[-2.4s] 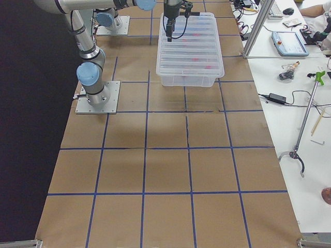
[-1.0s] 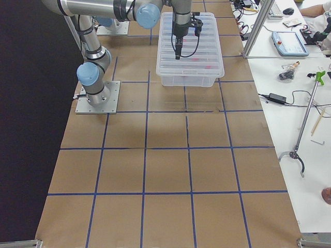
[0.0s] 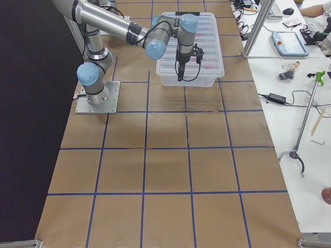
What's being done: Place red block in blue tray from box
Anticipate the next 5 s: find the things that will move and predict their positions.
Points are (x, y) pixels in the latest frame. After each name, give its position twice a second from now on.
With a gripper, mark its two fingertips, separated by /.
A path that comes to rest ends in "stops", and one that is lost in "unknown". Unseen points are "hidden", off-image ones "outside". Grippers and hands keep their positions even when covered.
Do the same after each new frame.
clear plastic box lid: (189, 42) (190, 45) (190, 48) (190, 52) (190, 57) (190, 60) (190, 63) stops
left gripper: (180, 71)/(186, 71) (182, 76)/(186, 76) (183, 81)/(187, 81) (184, 87)/(187, 87) (183, 89)/(187, 89) (182, 83)/(186, 83) (180, 77)/(185, 77) (179, 64)/(185, 64) (179, 46)/(184, 46) (179, 32)/(184, 32) (179, 32)/(185, 32)

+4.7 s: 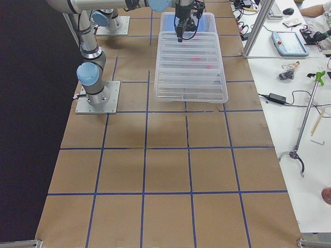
clear plastic box lid: (190, 64) (190, 64) (190, 64) (190, 64) (190, 64) (190, 64) (190, 64) (190, 61) (190, 54) (190, 47) (189, 42)
red block: (196, 35) hidden hidden hidden hidden (189, 6) hidden hidden hidden hidden hidden
left gripper: (179, 32)/(185, 32) (179, 32)/(185, 32) (179, 32)/(185, 32) (182, 52)/(187, 52) (184, 73)/(190, 73) (181, 100)/(186, 100) (179, 108)/(183, 108) (179, 102)/(183, 102) (181, 92)/(185, 92) (180, 83)/(184, 84) (179, 73)/(183, 74)
right gripper: (189, 34)/(195, 34) (189, 31)/(194, 31) (188, 29)/(192, 29) outside outside (187, 6)/(191, 6) (187, 10)/(192, 10) (187, 14)/(192, 14) (186, 14)/(193, 14) outside outside

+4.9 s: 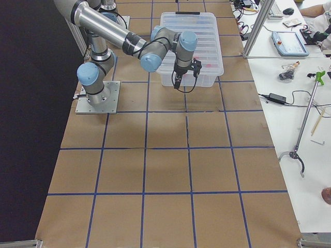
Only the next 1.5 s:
left gripper: (178, 76)/(182, 77) (182, 62)/(186, 63) (184, 49)/(189, 49) (183, 37)/(188, 37)

